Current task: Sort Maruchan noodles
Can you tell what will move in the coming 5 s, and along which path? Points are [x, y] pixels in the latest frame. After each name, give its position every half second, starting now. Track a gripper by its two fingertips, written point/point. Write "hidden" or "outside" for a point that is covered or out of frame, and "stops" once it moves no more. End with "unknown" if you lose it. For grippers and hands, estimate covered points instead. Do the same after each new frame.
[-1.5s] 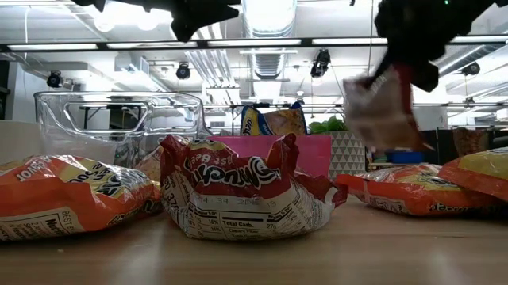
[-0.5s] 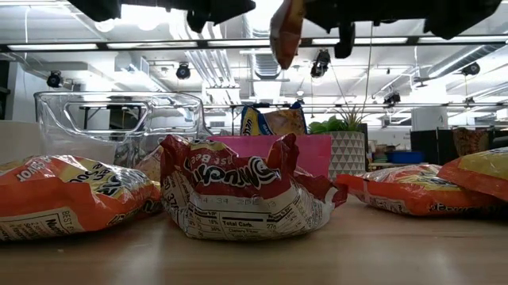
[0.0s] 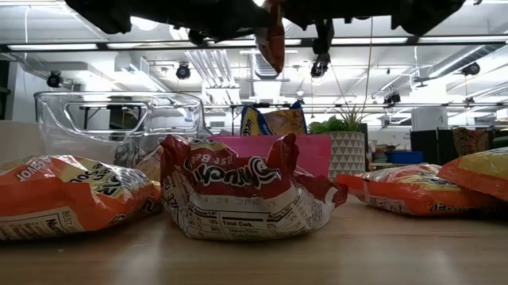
red ramen packet: [271, 30] [257, 26] [243, 21] [219, 28] [167, 78] [159, 110] [156, 131] [154, 152] [152, 165] stops
robot's left gripper: [256, 31]/[272, 24] [250, 38]/[267, 37] [250, 26]/[254, 27] [208, 32]/[207, 31] [161, 93]/[157, 93] [159, 120]/[155, 119] [164, 132]/[155, 134] [160, 128]/[151, 135] [170, 101]/[163, 105] [207, 64]/[205, 62] [217, 47]/[215, 43]
robot's right gripper: [267, 5]/[267, 6] [254, 13]/[254, 13] [253, 4]/[258, 17] outside/[283, 12] [280, 9]/[286, 25] [278, 19]/[285, 35] [281, 31]/[289, 45] [282, 33]/[289, 46] [301, 40]/[309, 55] [318, 112]/[319, 113] [308, 151]/[309, 151]

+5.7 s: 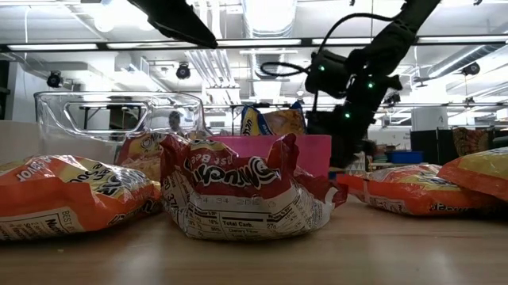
blue ramen packet: [316, 178] [318, 178] [319, 178] [320, 178] [339, 166] [353, 108] [326, 53] [285, 41] [269, 46] [268, 46] [275, 42]
robot's left gripper: [214, 46]/[212, 40] [216, 46]/[214, 40] [217, 39]/[215, 31] [218, 33]/[215, 23] [223, 23]/[220, 16] [228, 13]/[225, 5] [232, 2]/outside [260, 7]/outside [254, 33]/[275, 26] [263, 34]/[265, 33] [268, 33]/[269, 33]
robot's right gripper: [323, 182]/[323, 182] [352, 158]/[352, 158] [352, 129]/[357, 134] [340, 178]/[347, 175] [350, 172]/[350, 172] [355, 80]/[355, 81] [336, 4]/[336, 4] [284, 13]/[284, 13] [267, 12]/[267, 13] [266, 12]/[267, 18] outside/[286, 18]

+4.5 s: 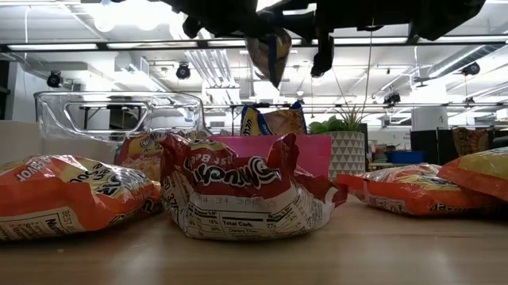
blue ramen packet: [268, 46] [275, 42] [269, 35] [267, 31] [265, 33] [264, 42] [270, 70] [273, 101] [275, 132] [272, 133] [270, 133]
robot's left gripper: [263, 34]/[265, 33] [268, 33]/[269, 33] [262, 7]/[261, 6] [261, 2]/[260, 0] [261, 4]/[260, 2] [247, 21]/[245, 19] [209, 51]/[204, 48] [220, 44]/[214, 40] [257, 82]/[254, 81] [252, 110]/[255, 112] [250, 77]/[252, 77]
robot's right gripper: [266, 12]/[267, 18] outside/[286, 18] outside outside outside/[268, 12] [275, 6]/[275, 7] [275, 32]/[275, 32] [281, 100]/[281, 100] [277, 114]/[277, 114] [279, 117]/[279, 117] [286, 91]/[286, 91]

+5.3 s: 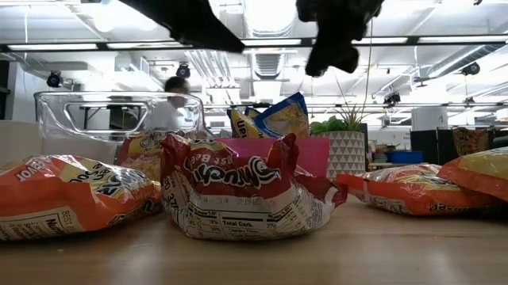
orange ramen packet: [421, 190] [421, 190] [421, 190] [416, 190] [412, 184] [410, 149] [392, 95] [351, 41] [323, 8] [312, 9] [294, 19]
orange and yellow ramen packet: [483, 173] [483, 173] [483, 173] [482, 174] [482, 177] [481, 181] stops
robot's left gripper: [240, 47]/[240, 44] [223, 2]/outside outside outside outside outside outside [272, 0]/outside outside outside outside
robot's right gripper: [306, 74]/[306, 74] [381, 88]/[381, 88] [424, 148]/[413, 155] [412, 179]/[396, 188] [405, 185]/[400, 190] [394, 160]/[393, 160] [379, 56]/[378, 56] outside outside outside outside

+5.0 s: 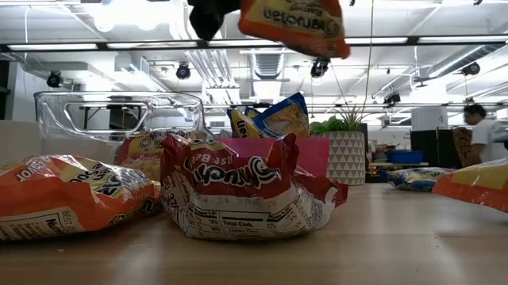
orange ramen packet: [294, 19] [187, 9] [131, 44] [76, 78] [48, 107] [60, 127] [75, 138] [97, 146] stops
robot's left gripper: outside outside [79, 44]/[80, 43] [60, 93]/[55, 93] [75, 99]/[69, 98] [69, 124]/[63, 123] [85, 131]/[76, 132] [104, 127]/[96, 129] [95, 121]/[84, 123] [97, 109]/[81, 113] [157, 44]/[150, 40]
robot's right gripper: outside outside [326, 19]/[325, 17] [323, 29]/[323, 26] [323, 27]/[321, 25] [323, 27]/[321, 25] [322, 26]/[321, 24] [322, 27]/[321, 25] [323, 28]/[323, 29] [332, 29]/[334, 42] [418, 87]/[433, 94]

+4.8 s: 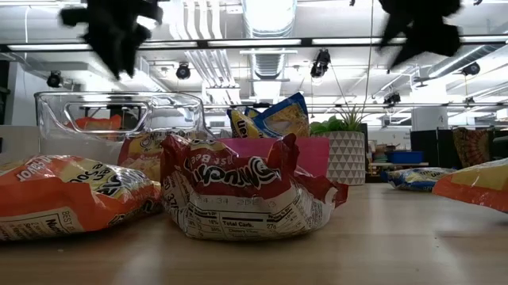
blue ramen packet: [422, 179] [422, 179] [422, 179] [397, 181] [387, 182] [387, 182] [387, 182] [384, 182] [382, 179] [373, 156] [365, 135]
robot's left gripper: [132, 77]/[121, 78] [184, 7]/outside [206, 12]/outside [218, 4]/outside [226, 25]/[225, 8] [230, 53]/[228, 40] [231, 51]/[229, 40] [235, 44]/[234, 31] [236, 43]/[235, 30] [230, 31]/[225, 22] [229, 25]/[224, 18]
robot's right gripper: [376, 53]/[386, 69] [427, 126]/[442, 125] [416, 157]/[427, 155] [378, 164]/[378, 164] [354, 111]/[356, 113] [378, 114]/[391, 126] [396, 159]/[416, 170] [389, 175]/[407, 188] [387, 182]/[398, 189] [381, 164]/[382, 164] [337, 81]/[337, 81]

